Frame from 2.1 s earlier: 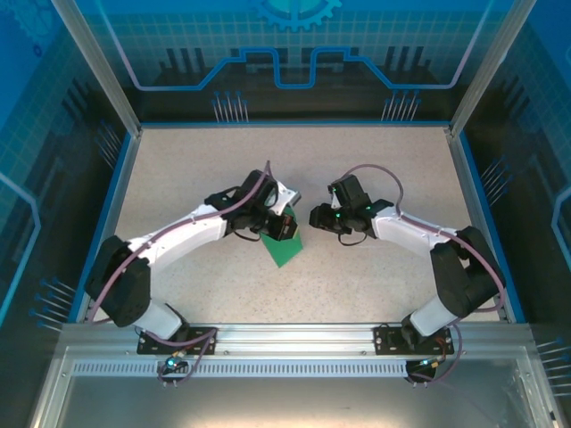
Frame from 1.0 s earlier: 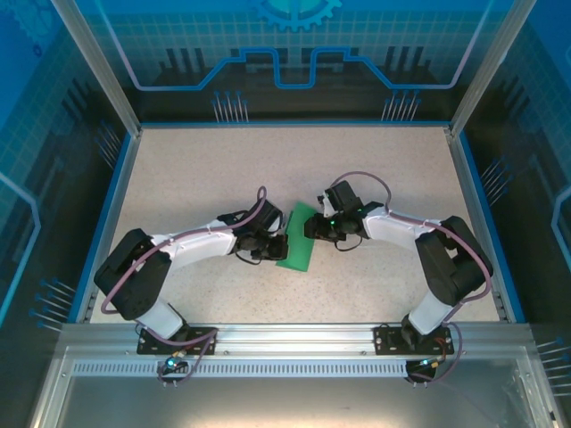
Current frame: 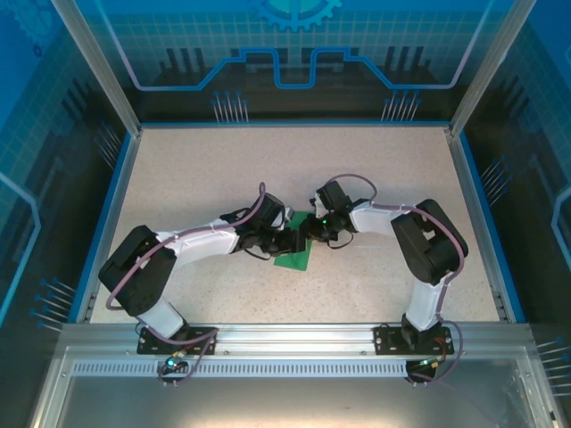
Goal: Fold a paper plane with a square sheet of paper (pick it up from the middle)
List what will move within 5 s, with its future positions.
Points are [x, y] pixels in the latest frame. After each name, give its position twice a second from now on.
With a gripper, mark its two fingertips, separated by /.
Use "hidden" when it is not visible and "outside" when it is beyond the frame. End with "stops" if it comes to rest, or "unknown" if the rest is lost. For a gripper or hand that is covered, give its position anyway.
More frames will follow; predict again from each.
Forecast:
robot's left gripper: [294, 251]/[304, 249] [297, 251]/[304, 249] [296, 250]/[297, 250] [296, 250]/[297, 250] [296, 250]/[297, 250] [296, 250]/[297, 250] [295, 249]/[298, 249] [288, 256]/[292, 255] [285, 260]/[285, 260] stops
robot's right gripper: [301, 237]/[306, 238] [299, 237]/[304, 238] [299, 234]/[305, 235] [301, 242]/[308, 244] [301, 245]/[306, 246] [301, 249]/[305, 250] [303, 248]/[304, 248] [307, 249]/[307, 249] [305, 243]/[306, 243] stops

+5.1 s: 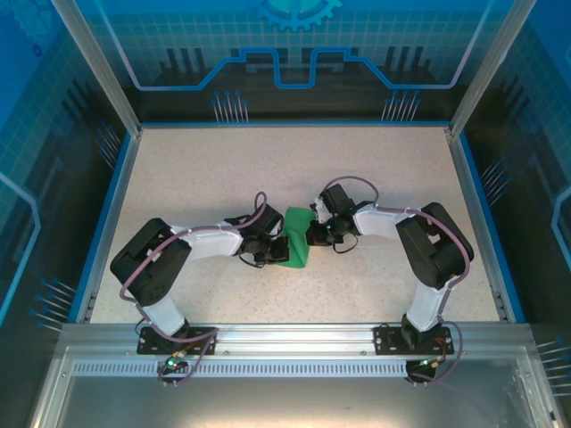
robot's left gripper: [285, 259]/[286, 259] [286, 259]/[286, 259] [286, 259]/[286, 259] [286, 259]/[286, 259] [299, 241]/[300, 241] [299, 245]/[299, 245] [297, 246]/[298, 245] stops

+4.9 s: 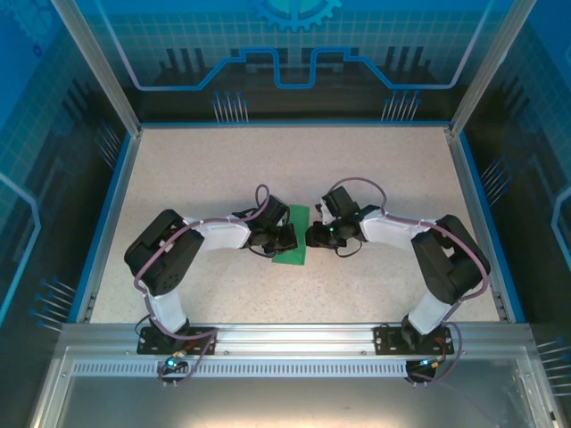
robot's left gripper: [293, 247]/[294, 247] [293, 247]/[293, 247] [293, 247]/[293, 247] [293, 247]/[293, 247] [293, 247]/[293, 247] [293, 247]/[293, 247] [293, 247]/[293, 247] [292, 245]/[294, 244] [291, 239]/[295, 237] [291, 237]/[295, 235] [289, 239]/[292, 238]
robot's right gripper: [307, 243]/[314, 244] [298, 249]/[305, 249] [301, 258]/[307, 259] stops

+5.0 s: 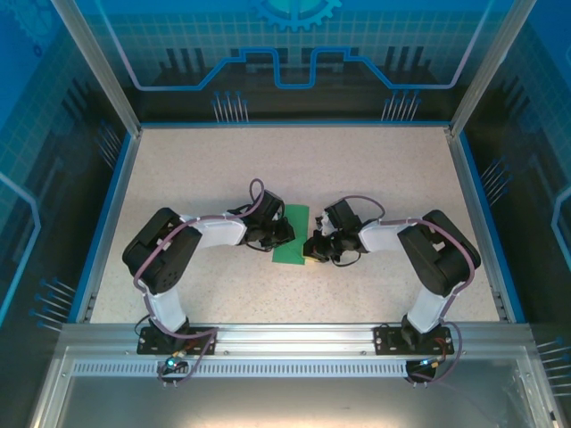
robot's right gripper: [303, 256]/[304, 256] [307, 247]/[315, 249] [297, 243]/[301, 243] [294, 254]/[296, 254] [300, 257]/[302, 256] [315, 254]/[317, 254] [302, 250]/[304, 250] [306, 253]/[308, 253] stops

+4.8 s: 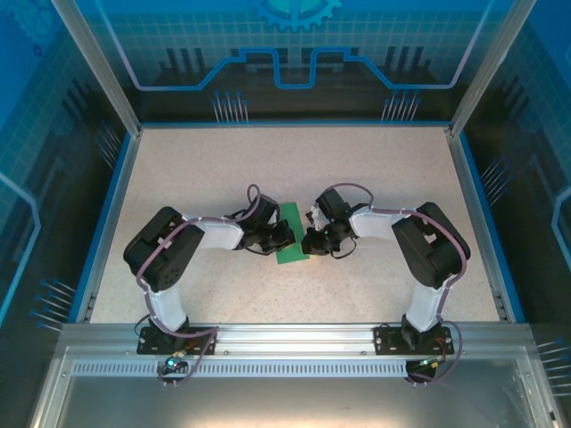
robot's left gripper: [292, 243]/[293, 242] [277, 232]/[278, 232] [271, 228]/[272, 228] [282, 243]/[283, 243] [273, 238]/[274, 238] [283, 234]/[283, 233] [282, 238]/[282, 238] [282, 238]/[282, 238] [283, 238]/[283, 238] [281, 237]/[286, 234] [276, 235]/[285, 228]
robot's right gripper: [304, 255]/[305, 255] [304, 254]/[305, 255] [304, 254]/[305, 254] [304, 254]/[305, 255] [304, 255]/[305, 255] [303, 255]/[305, 255] [306, 255]/[308, 256] [289, 250]/[292, 250] [302, 255]/[304, 256] [315, 251]/[318, 251] [297, 231]/[301, 231]

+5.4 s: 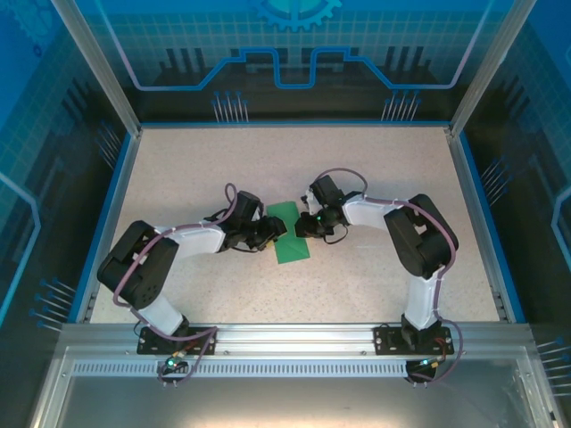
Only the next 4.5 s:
green paper sheet: [288, 233] [288, 233] [288, 232] [288, 232] [279, 226] [231, 215] [234, 219] [260, 221] [274, 222] [281, 222]
robot's left gripper: [276, 240]/[285, 233] [276, 243]/[287, 235] [279, 243]/[289, 235] [285, 237]/[288, 233] [275, 223]/[275, 223] [234, 208]/[235, 208] [253, 222]/[254, 222] [279, 232]/[285, 234] [297, 231]/[315, 234] [264, 215]/[286, 211]
robot's right gripper: [297, 235]/[301, 235] [297, 234]/[301, 235] [298, 233]/[303, 234] [299, 232]/[304, 233] [308, 223]/[319, 225] [323, 221]/[347, 226] [338, 221]/[363, 229] [342, 224]/[366, 233] [340, 227]/[364, 236] [304, 234]/[328, 238]

